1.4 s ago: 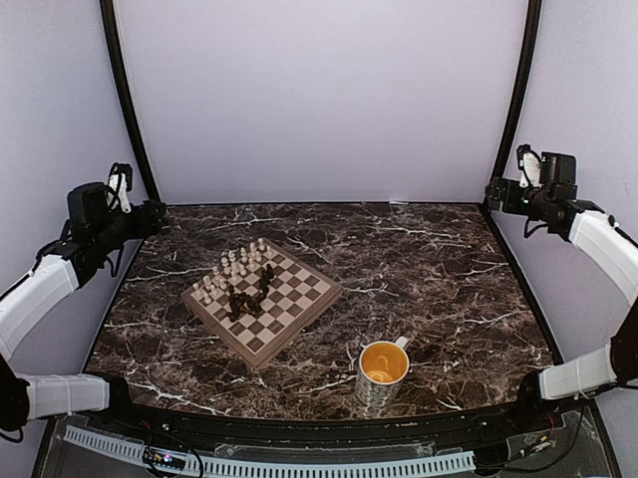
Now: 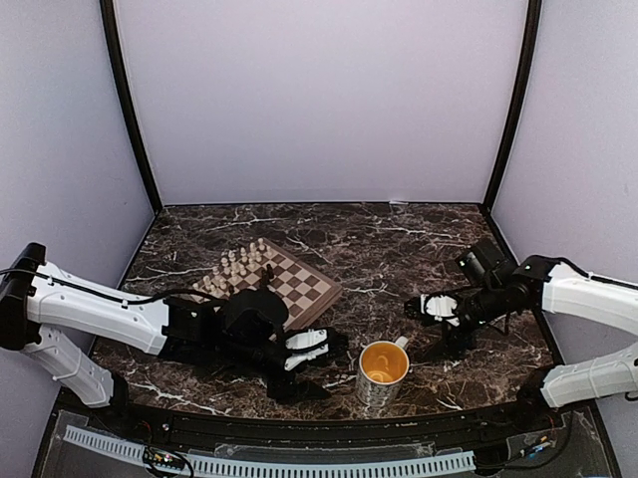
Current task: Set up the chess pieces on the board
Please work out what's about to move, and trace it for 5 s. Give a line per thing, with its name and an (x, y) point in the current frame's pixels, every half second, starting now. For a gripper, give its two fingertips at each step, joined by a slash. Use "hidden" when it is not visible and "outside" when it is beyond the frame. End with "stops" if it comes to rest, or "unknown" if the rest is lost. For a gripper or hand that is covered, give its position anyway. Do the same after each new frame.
patterned mug with orange interior: (382, 372) (404, 365) (426, 357) (448, 349) (474, 339) (482, 336) stops
wooden chessboard: (261, 302) (261, 302) (261, 302) (261, 302) (261, 302) (261, 302) (261, 302) (261, 302) (262, 302) (275, 310) (294, 319)
dark chess piece: hidden hidden hidden (257, 300) hidden hidden hidden hidden (258, 300) (276, 302) (297, 308)
dark chess piece: hidden hidden hidden (260, 295) (260, 295) hidden hidden hidden (261, 295) (278, 297) (299, 304)
dark chess pawn: hidden hidden hidden (264, 290) (264, 290) hidden hidden hidden (265, 290) (284, 296) (306, 304)
dark chess pawn: (263, 284) (263, 284) (263, 284) (263, 284) (263, 284) hidden hidden hidden (264, 284) (284, 290) (307, 298)
robot's left gripper: (328, 365)/(329, 397) (346, 364)/(350, 395) (366, 360)/(372, 392) (412, 346)/(421, 376) (455, 341)/(463, 367) (394, 301)/(409, 335) (189, 259)/(206, 256) (157, 307)/(158, 306) (179, 300)/(179, 299) (204, 284)/(204, 284) (233, 298)/(234, 298)
robot's right gripper: (425, 357)/(425, 324) (400, 365)/(400, 332) (427, 366)/(424, 327) (482, 313)/(490, 278) (486, 290)/(496, 260) (435, 282)/(442, 255) (346, 268)/(354, 255) (336, 271)/(343, 264) (330, 275)/(336, 267) (336, 290)/(341, 281) (357, 302)/(362, 293)

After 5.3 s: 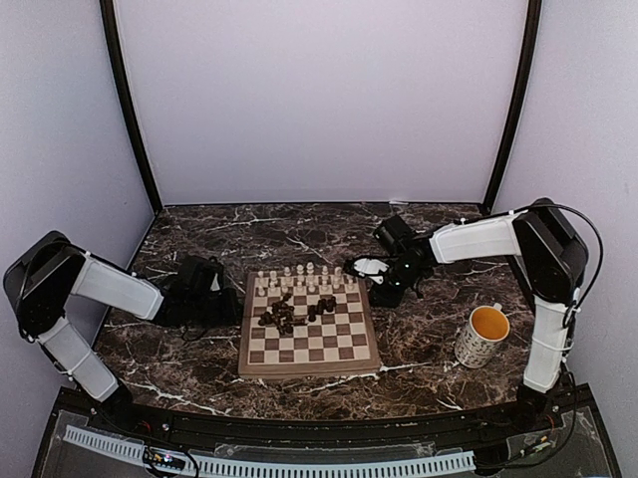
wooden chessboard: (308, 325) (318, 329) (329, 333) stops
dark chess piece: (312, 314) (321, 318) (331, 323) (331, 323) (331, 323) (331, 323) (331, 323) (354, 338) (379, 352) (364, 348) (359, 354)
dark chess piece: (313, 310) (323, 314) (333, 319) (333, 319) (333, 319) hidden hidden hidden (333, 319) hidden hidden
dark chess pawn: (320, 310) (329, 313) (339, 316) (339, 316) (339, 316) hidden hidden hidden (339, 316) hidden hidden
dark chess pawn: (322, 304) (331, 307) (340, 311) hidden hidden hidden hidden hidden (340, 311) hidden hidden
robot's left gripper: (244, 311)/(244, 311) (253, 330)/(256, 330) (222, 232)/(246, 233) (236, 222)/(254, 223) (215, 210)/(234, 212) (215, 210)/(234, 212) (216, 210)/(235, 212) (217, 210)/(235, 212) (213, 209)/(232, 211) stops
robot's right gripper: (371, 305)/(375, 296) (390, 311)/(396, 301) (390, 281)/(396, 263) (341, 317)/(340, 302) (330, 321)/(328, 305) (332, 321)/(331, 310) (334, 326)/(332, 318) (334, 327)/(334, 323) (376, 342)/(375, 338) (369, 346)/(368, 342) (360, 354)/(360, 350)

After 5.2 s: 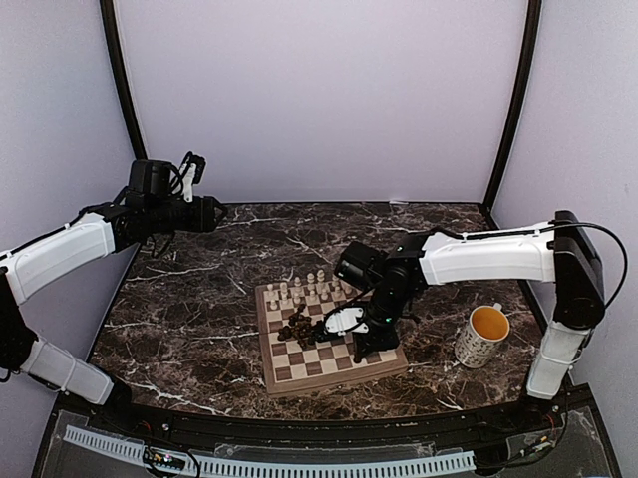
dark chess piece: hidden hidden (333, 319) (333, 319) (333, 319) (333, 319) (356, 314) (376, 344) (371, 277) (369, 242) (370, 243)
robot's left gripper: (208, 210)/(226, 211) (209, 210)/(227, 211) (212, 214)/(230, 215) (215, 215)/(232, 216) (216, 215)/(233, 216) (216, 216)/(234, 216) (217, 217)/(234, 218) (216, 218)/(234, 219) (254, 236)/(263, 244) (330, 264)/(335, 279) (357, 245)/(361, 259)
robot's right gripper: (359, 355)/(358, 351) (363, 358)/(359, 344) (354, 299)/(355, 289) (340, 317)/(340, 303) (340, 318)/(339, 309) (338, 318)/(338, 313) (359, 313)/(358, 307) (380, 343)/(379, 337) (378, 277)/(378, 271) (380, 235)/(379, 231) (384, 241)/(382, 237)

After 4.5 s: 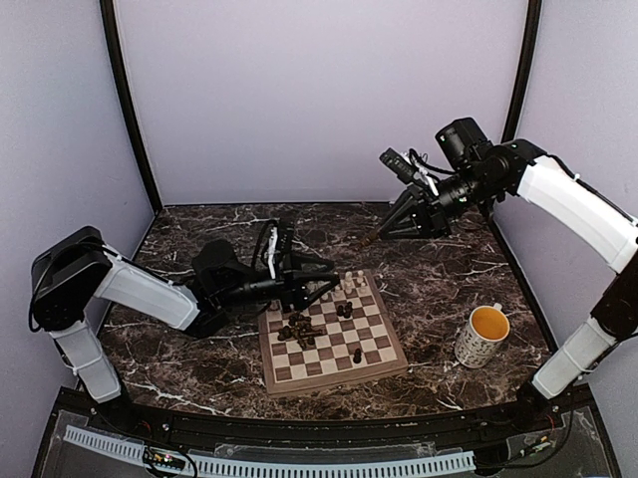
dark chess piece: (369, 240) (370, 243) (372, 246) (380, 253) (381, 340) (377, 349) (374, 352) stops
robot's left gripper: (333, 264)/(338, 279) (358, 246)/(362, 260) (367, 254)/(368, 260) (355, 257)/(356, 260) (287, 237)/(290, 239) (286, 243)/(288, 245) (286, 244)/(288, 246) (285, 245)/(288, 247) (286, 248)/(289, 250) (309, 285)/(311, 287) (327, 331)/(328, 332)
robot's right gripper: (380, 235)/(379, 231) (384, 241)/(382, 237) (383, 240)/(381, 237) (389, 251)/(389, 246) (385, 344)/(384, 338) (380, 351)/(379, 345) (377, 353)/(376, 347) (376, 356)/(375, 349) (375, 355)/(373, 341) (367, 281)/(366, 265) (343, 315)/(337, 296)

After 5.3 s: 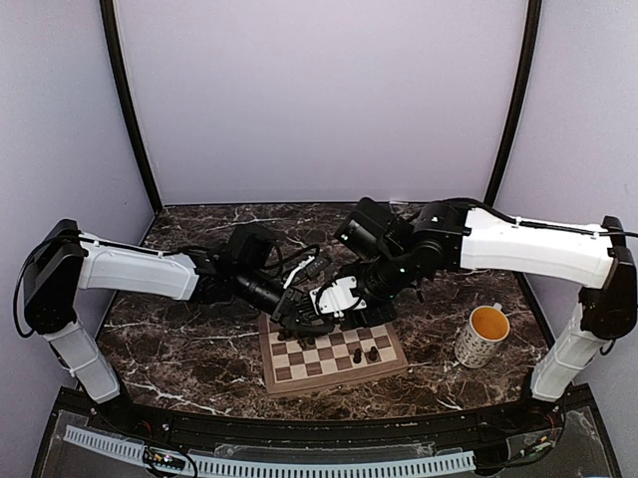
dark chess pawn: hidden hidden (347, 294) (347, 281) (343, 279) (340, 277) (343, 273) (343, 297) (342, 336) (344, 348) (345, 351)
robot's left gripper: (331, 328)/(332, 329) (335, 322)/(335, 323) (306, 289)/(310, 298) (314, 254)/(322, 265) (333, 260)/(337, 269) (337, 266)/(339, 271) (339, 269)/(340, 272) (338, 288)/(340, 291) (343, 335)/(345, 338) (347, 342)/(348, 345) (345, 345)/(346, 349)
robot's right gripper: (343, 328)/(335, 308) (340, 323)/(337, 315) (353, 285)/(352, 279) (344, 282)/(343, 277) (342, 284)/(341, 280) (340, 280)/(339, 276) (355, 289)/(354, 275) (417, 285)/(422, 270) stops

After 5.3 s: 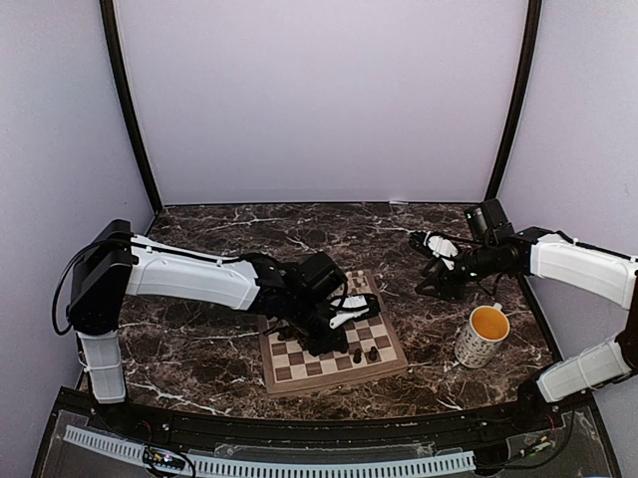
robot's left gripper: (344, 344)/(345, 348) (344, 344)/(345, 348) (340, 346)/(341, 350) (337, 344)/(341, 352) (341, 313)/(347, 329) (337, 292)/(345, 301) (334, 302)/(342, 309) (336, 303)/(341, 308) (337, 306)/(342, 310) (336, 303)/(340, 306) (346, 316)/(348, 320)

